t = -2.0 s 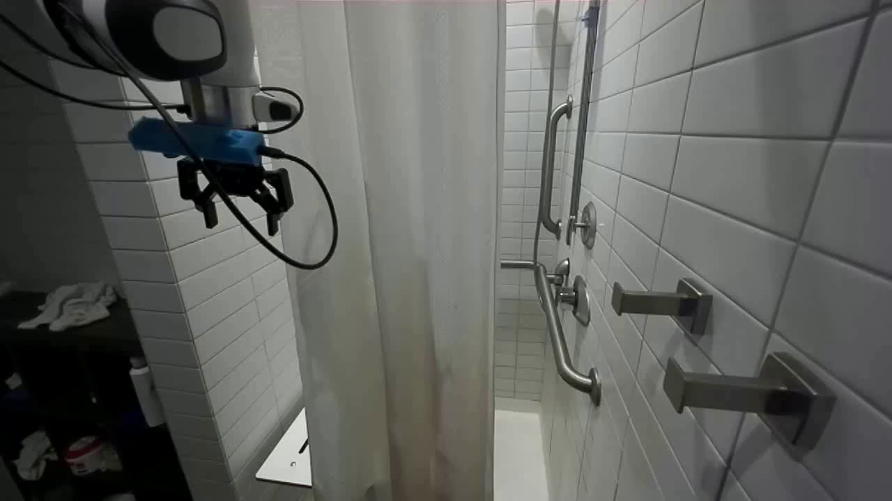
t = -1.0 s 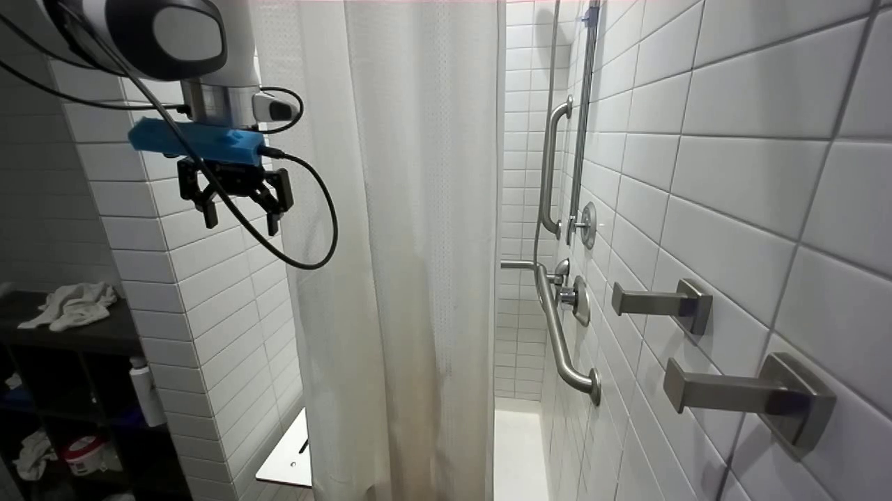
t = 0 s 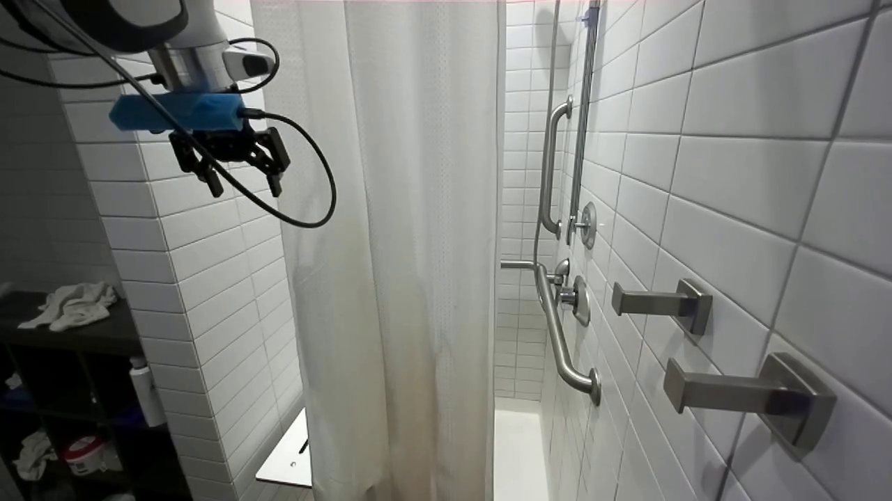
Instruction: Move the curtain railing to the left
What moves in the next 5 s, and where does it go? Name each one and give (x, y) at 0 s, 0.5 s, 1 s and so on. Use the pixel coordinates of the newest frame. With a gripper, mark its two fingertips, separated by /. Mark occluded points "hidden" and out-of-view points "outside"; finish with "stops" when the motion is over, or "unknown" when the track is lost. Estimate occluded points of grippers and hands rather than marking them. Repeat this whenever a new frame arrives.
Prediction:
black robot gripper: (217, 196)/(277, 196) (231, 153)/(286, 150) (229, 96)/(283, 92) (219, 57)/(272, 53) outside outside outside outside outside outside outside

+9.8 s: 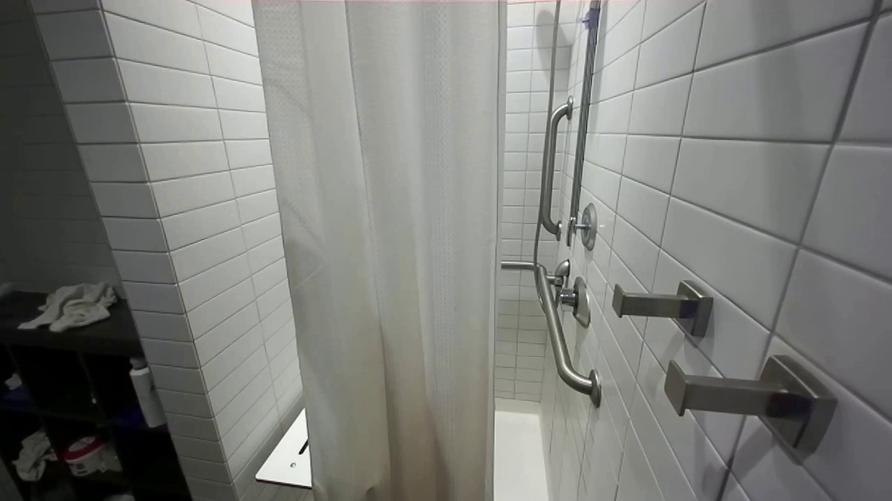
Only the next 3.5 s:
white shower curtain: (389, 239) (390, 239) (390, 239) (395, 240) (401, 241) (413, 244) (430, 249) (447, 254)

